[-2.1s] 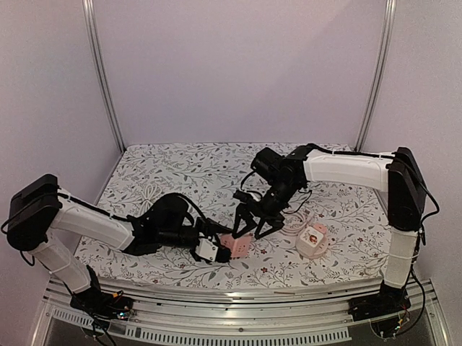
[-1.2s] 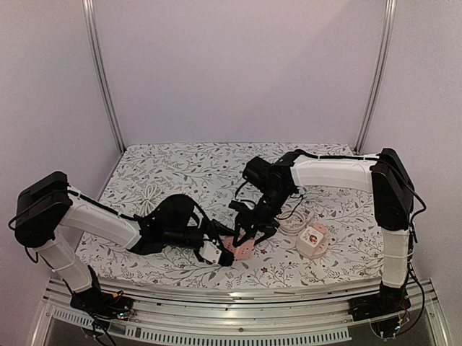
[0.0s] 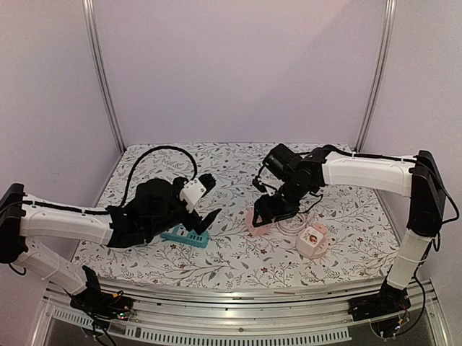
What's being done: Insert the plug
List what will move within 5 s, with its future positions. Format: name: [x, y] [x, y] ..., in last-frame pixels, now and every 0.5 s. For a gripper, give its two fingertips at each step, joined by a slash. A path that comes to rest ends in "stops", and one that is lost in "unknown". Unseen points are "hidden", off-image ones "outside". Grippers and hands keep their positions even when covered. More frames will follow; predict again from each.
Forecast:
pink cube socket adapter: [258, 222] [265, 220] [270, 218] [270, 218] [270, 218] [270, 218] [272, 215] [276, 209] [287, 200] [275, 201] [257, 206]
teal power strip: [185, 236] [185, 236] [185, 236] [185, 236] [185, 236] [186, 237] [194, 236] [209, 235] [221, 244] stops
bundled white power cord: hidden hidden hidden [148, 203] [148, 203] [153, 201] [174, 194] [206, 185] [236, 191] [239, 194] [240, 196]
robot's left gripper: [199, 185]/[220, 211] [165, 206]/[193, 217] [148, 229]/[177, 222] [163, 231]/[188, 214] [164, 239]/[185, 224] [171, 236]/[186, 226] [181, 226]/[195, 222] [209, 220]/[222, 225] [224, 233]/[235, 240] [217, 225]/[241, 239] [184, 213]/[209, 223]
robot's right gripper: [255, 224]/[270, 221] [263, 222]/[279, 218] [265, 222]/[281, 218] [266, 221]/[282, 217] [266, 221]/[282, 217] [266, 221]/[282, 217] [267, 221]/[282, 216] [272, 215]/[288, 209] [283, 210]/[299, 202] [277, 204]/[293, 196] [256, 215]/[268, 204]

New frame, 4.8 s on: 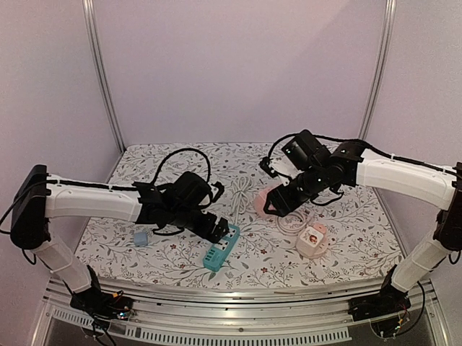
pink cube socket adapter: [268, 202] [244, 210] [231, 225] [229, 225] [227, 225] [227, 225] [229, 226] [230, 226] [230, 226] [227, 224] [224, 224]
robot's left gripper: [202, 218]/[227, 231] [175, 211]/[201, 220] [168, 206]/[194, 212] [167, 206]/[193, 212] [165, 204]/[192, 210] [165, 204]/[192, 210] [165, 205]/[192, 211] [165, 205]/[191, 211] [165, 205]/[191, 211] [165, 207]/[192, 213] [166, 208]/[193, 214]
robot's right gripper: [265, 211]/[279, 201] [244, 218]/[256, 207] [232, 231]/[243, 219] [230, 231]/[240, 218] [228, 231]/[238, 218] [228, 232]/[237, 218] [230, 232]/[239, 218] [233, 234]/[241, 220] [232, 233]/[241, 220] [230, 232]/[239, 219] [227, 232]/[236, 219]

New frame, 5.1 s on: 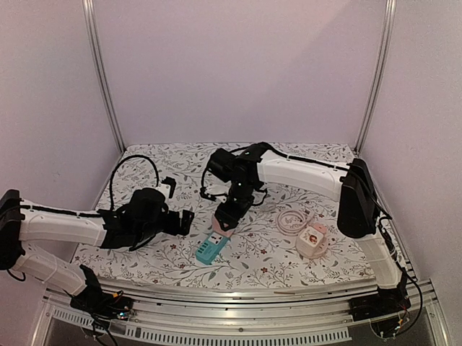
pink cube socket adapter: [224, 223] [230, 218] [240, 211] [247, 208] stops
teal power strip: [215, 243] [221, 237] [228, 229] [235, 224] stops
bundled white power cord: [240, 195] [246, 190] [255, 183] [263, 179] stops
robot's left gripper: [167, 209]/[193, 215] [167, 210]/[194, 215] [166, 208]/[193, 213] [166, 210]/[192, 215] [166, 211]/[192, 216] [161, 211]/[188, 217] [152, 214]/[180, 219] [134, 218]/[163, 219] [117, 225]/[144, 220] [128, 229]/[147, 226] [133, 235]/[149, 233]
robot's right gripper: [226, 232]/[236, 219] [226, 231]/[236, 218] [242, 219]/[253, 207] [249, 215]/[260, 203] [249, 216]/[260, 205] [249, 214]/[260, 203] [252, 217]/[271, 200] [258, 204]/[279, 187] [260, 203]/[281, 186] stops

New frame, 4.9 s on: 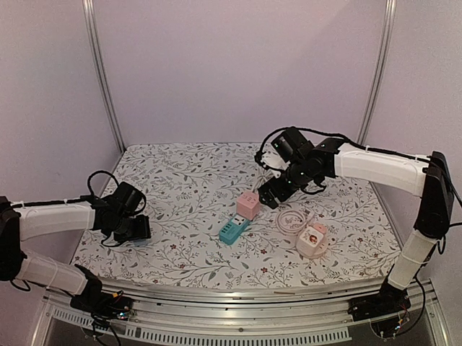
small light blue plug: [141, 239] [141, 239] [150, 236] [181, 241] [202, 254] stops
robot's left gripper: [133, 235]/[150, 232] [138, 236]/[148, 235] [147, 235]/[158, 234] [176, 241]/[187, 241] [192, 254]/[209, 255] [191, 246]/[212, 252] [195, 228]/[205, 250] [196, 238]/[190, 265] [199, 241]/[192, 264] [202, 243]/[196, 263] [201, 245]/[197, 261]

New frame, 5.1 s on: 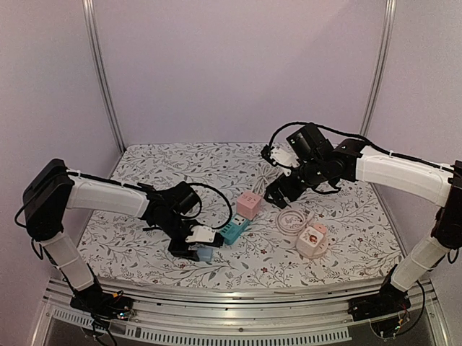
small light blue plug: [205, 254] [209, 244] [218, 226] [224, 212] [226, 207] [228, 207] [228, 207] [231, 207] [232, 207] stops
robot's left gripper: [203, 245]/[198, 261] [204, 247]/[201, 259] [212, 226]/[210, 239] [222, 206]/[224, 219] [221, 201]/[225, 215] [224, 201]/[228, 214] [224, 202]/[229, 216] [227, 206]/[231, 219] stops
robot's right gripper: [266, 198]/[286, 179] [266, 199]/[287, 180] [265, 193]/[288, 177] [253, 185]/[277, 182] [234, 208]/[256, 205] [223, 216]/[244, 213] [222, 218]/[243, 214] [225, 208]/[242, 206] [225, 207]/[238, 207] stops

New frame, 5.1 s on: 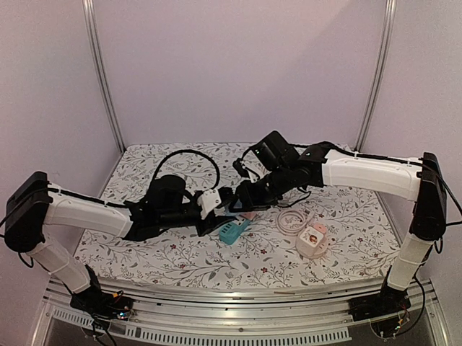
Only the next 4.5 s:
pink cube socket adapter: [248, 205] [248, 205] [248, 205] [248, 205] [248, 205] [245, 208] [247, 213] [255, 217] stops
teal power strip: [238, 225] [238, 225] [238, 225] [238, 225] [238, 225] hidden hidden hidden [250, 241] [250, 241]
small light blue plug: [235, 208] [237, 209] [256, 205] [281, 194] [287, 194] [289, 197] [294, 201] [302, 203] [296, 206] [280, 220]
bundled white power cord: [263, 179] [263, 179] [263, 179] [263, 179] [263, 179] [261, 182] [259, 186] stops
robot's left gripper: [230, 204]/[235, 218] [226, 195]/[238, 225] [213, 196]/[233, 219] [220, 210]/[239, 227] [220, 228]/[234, 240] [223, 235]/[235, 243] [231, 250]/[245, 255] [231, 250]/[260, 261] [204, 220]/[234, 231] [184, 211]/[212, 221]
robot's right gripper: [229, 210]/[238, 210] [233, 210]/[240, 210] [254, 206]/[261, 205] [280, 194]/[287, 194] [284, 194]/[292, 194] [285, 198]/[292, 198] [292, 202]/[300, 201] [301, 203]/[309, 202] [293, 207]/[301, 207] [276, 220]/[285, 219]

